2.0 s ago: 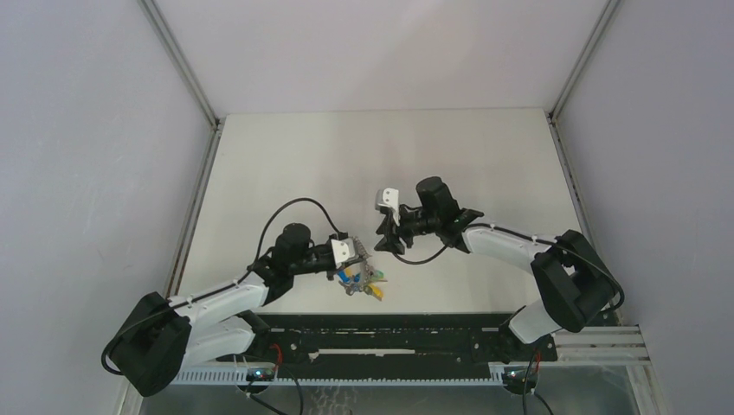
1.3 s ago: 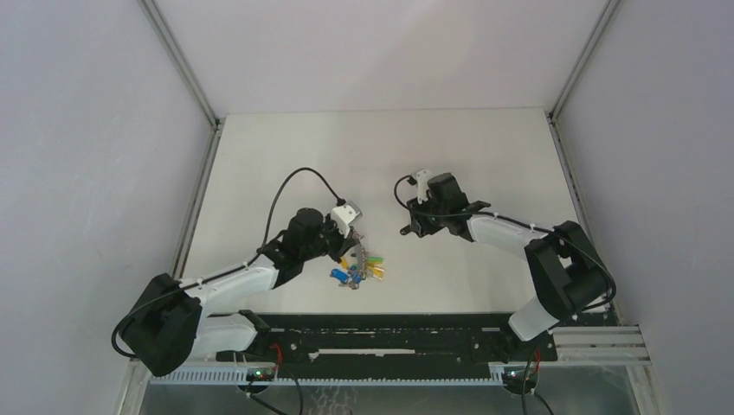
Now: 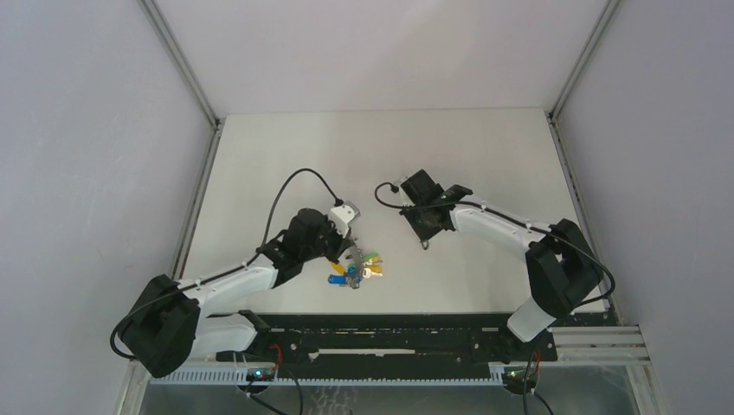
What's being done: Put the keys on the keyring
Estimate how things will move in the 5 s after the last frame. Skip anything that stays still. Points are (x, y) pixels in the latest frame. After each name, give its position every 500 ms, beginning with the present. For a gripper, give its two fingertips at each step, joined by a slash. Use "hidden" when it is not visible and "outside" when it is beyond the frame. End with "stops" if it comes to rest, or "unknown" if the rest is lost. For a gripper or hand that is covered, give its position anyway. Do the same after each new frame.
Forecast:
key with black tag: (424, 243) (437, 258) (430, 254) (424, 249) (423, 250) (423, 250) (416, 257) (410, 259) stops
robot's right gripper: (423, 235)/(423, 234) (446, 257)/(446, 256) (421, 245)/(422, 245) (411, 244)/(414, 240) (414, 242)/(424, 231) (412, 242)/(427, 233) (406, 256)/(419, 249) (404, 260)/(416, 254) (410, 247)/(415, 245) stops

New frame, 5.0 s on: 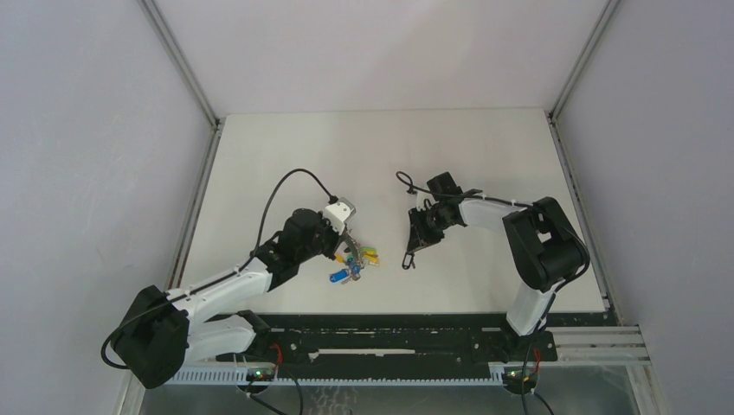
large metal keyring with colored keys: (354, 258) (354, 258) (356, 258) (358, 257) (361, 261) (365, 266) (368, 270) stops
key with black tag: (408, 258) (411, 257) (408, 251) (403, 240) (396, 247) (389, 254) (382, 261) stops
robot's left gripper: (347, 235)/(347, 235) (347, 235)/(347, 235) (351, 236)/(351, 236) (360, 245)/(360, 245) (365, 253)/(365, 253) (367, 260)/(367, 260) stops
robot's right gripper: (409, 249)/(412, 249) (410, 251)/(410, 251) (408, 238)/(408, 238) (402, 234)/(402, 234) (388, 239)/(388, 238) (384, 254)/(384, 253) (380, 260)/(380, 260) stops

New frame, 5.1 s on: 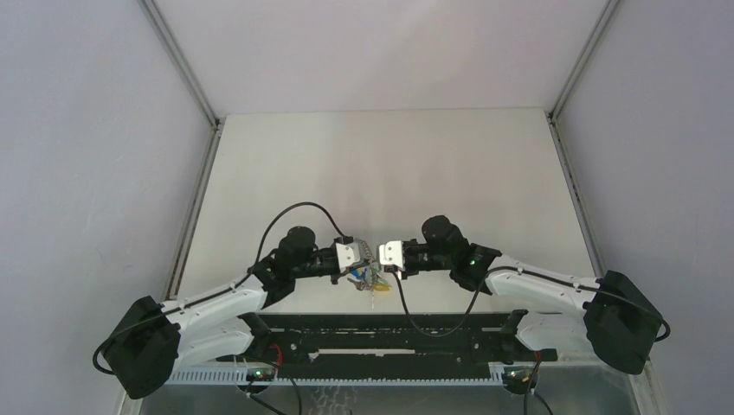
key with black tag: (377, 264) (377, 265) hidden hidden hidden (378, 266) (399, 264) (419, 262) stops
robot's right gripper: (378, 261)/(378, 260) (378, 262)/(378, 261) (376, 263)/(376, 262) (375, 266)/(375, 266) (375, 269)/(375, 268) (378, 265)/(378, 264) (405, 236)/(405, 235) (421, 249)/(421, 249) (407, 247)/(422, 238) (384, 256)/(391, 236) (378, 259)/(384, 238)

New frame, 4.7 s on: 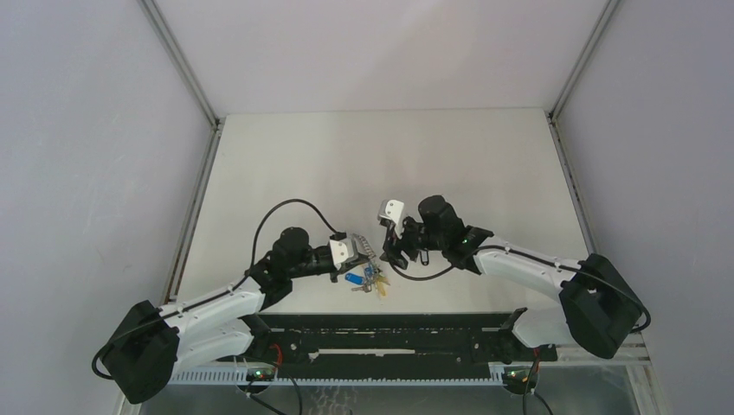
robot's right gripper: (381, 257)/(387, 236) (375, 258)/(380, 237) (380, 235)/(390, 220) (372, 249)/(380, 229) (375, 257)/(383, 241) (373, 250)/(380, 233) (367, 254)/(376, 238) (378, 251)/(389, 238) (382, 249)/(392, 237) (383, 256)/(385, 246) (373, 257)/(373, 251)

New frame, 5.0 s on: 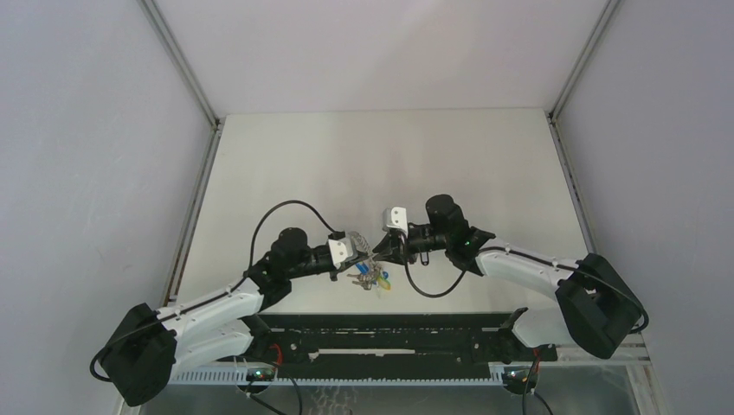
robot's right gripper: (373, 257)/(373, 251) (372, 257)/(372, 252) (371, 255)/(371, 254) (372, 258)/(372, 257) (371, 260)/(371, 259) (371, 262)/(371, 261) (369, 262)/(369, 261) (368, 262)/(368, 261) (378, 260)/(379, 244) (404, 245)/(415, 234) (417, 250)/(426, 245)

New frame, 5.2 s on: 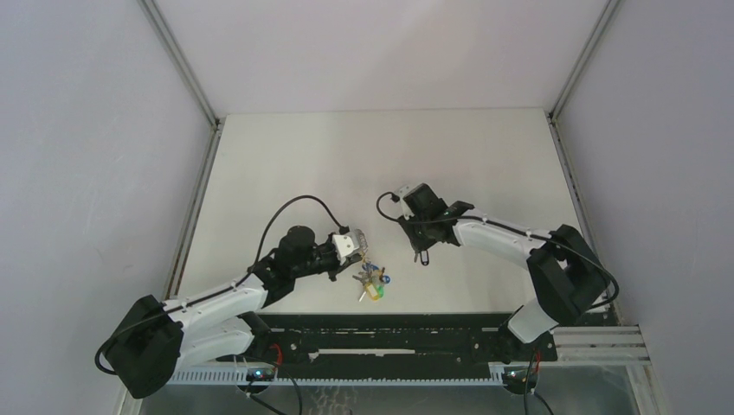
robot's right gripper: (415, 245)/(420, 242) (417, 248)/(421, 245) (417, 250)/(421, 247) (421, 247)/(421, 247) (406, 247)/(406, 247) (395, 248)/(396, 248) (401, 246)/(401, 246) (429, 247)/(429, 247) (436, 251)/(437, 251) (431, 239)/(445, 241) (425, 263)/(443, 264)

